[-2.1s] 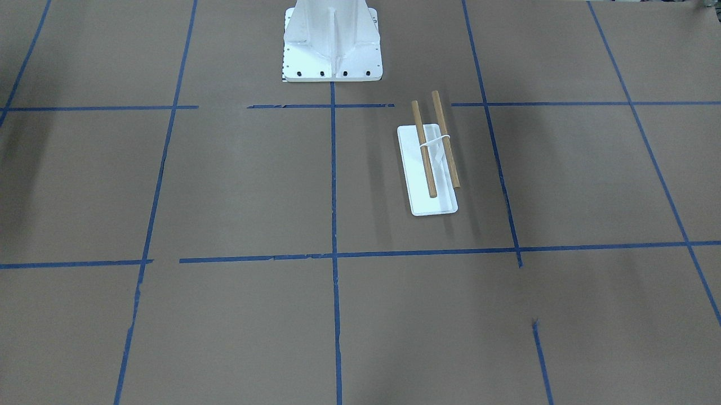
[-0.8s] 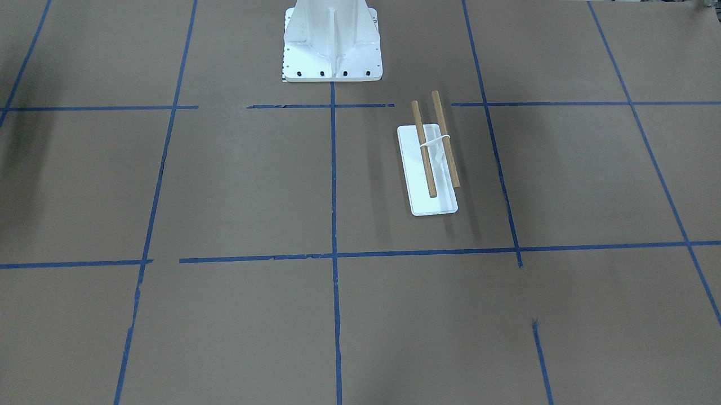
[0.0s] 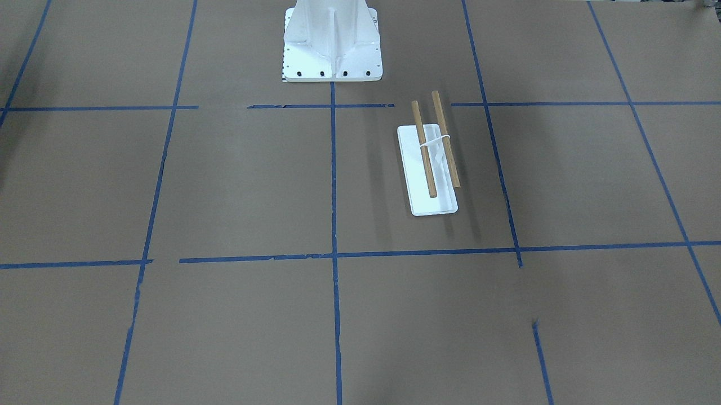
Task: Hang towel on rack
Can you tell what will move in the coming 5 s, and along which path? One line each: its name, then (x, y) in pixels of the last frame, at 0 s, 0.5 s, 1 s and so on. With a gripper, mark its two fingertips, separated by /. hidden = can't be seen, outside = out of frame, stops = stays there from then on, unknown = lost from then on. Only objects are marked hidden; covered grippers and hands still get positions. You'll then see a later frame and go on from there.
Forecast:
purple towel: hidden hidden hidden hidden hidden hidden hidden (1, 208) (45, 192) (126, 163) (204, 135)
robot's left gripper: outside outside outside outside outside outside outside outside outside/(703, 137) (609, 139)/(573, 117) (479, 121)/(445, 97)
robot's right gripper: outside outside outside outside outside outside outside outside outside (83, 108)/(82, 108) (176, 90)/(175, 90)

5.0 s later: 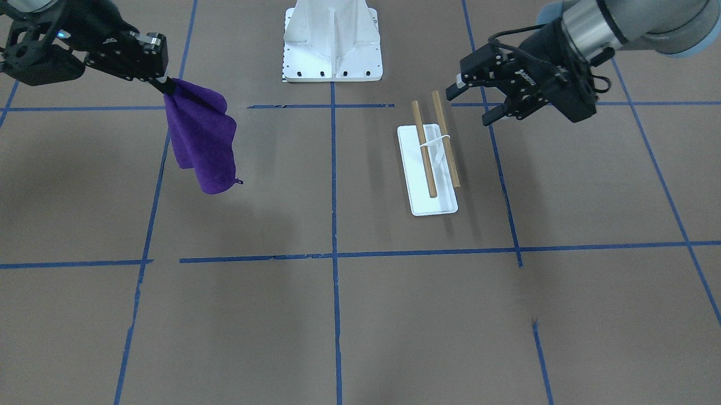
purple towel: (203, 135) (237, 135) (269, 135) (277, 130) (284, 126) (283, 129) (282, 131) (313, 136) (361, 144) (417, 151) (441, 155)
robot's left gripper: (484, 121)/(450, 96) (399, 112)/(365, 101) (355, 109)/(317, 109) (329, 124)/(290, 132) (319, 132)/(283, 142) (307, 136)/(289, 141) (300, 140)/(299, 140) (322, 134)/(321, 134) (363, 121)/(362, 121) (445, 135)/(444, 135) (489, 145)/(489, 145)
robot's right gripper: (173, 91)/(172, 91) (224, 86)/(223, 87) (252, 89)/(251, 90) (265, 82)/(264, 83) (272, 74)/(271, 74) (271, 67)/(270, 68) (266, 68)/(265, 69) (252, 65)/(222, 84) (212, 76)/(164, 98) (181, 89)/(131, 106) (175, 87)/(124, 104)

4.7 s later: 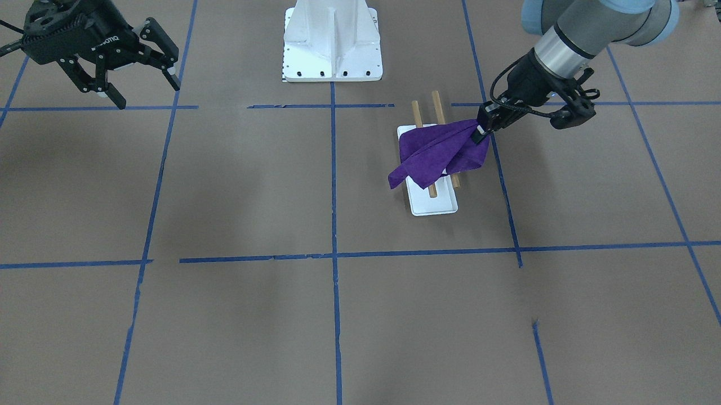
robot's left gripper: (473, 141)/(473, 141) (493, 147)/(492, 147) (508, 158)/(497, 162) (531, 160)/(502, 167) (614, 174)/(577, 171) outside/(689, 165) outside outside outside stops
robot's right gripper: (178, 89)/(128, 106) (174, 86)/(123, 103) (169, 91)/(118, 107) (144, 108)/(93, 118) (36, 152)/outside outside outside outside outside outside outside

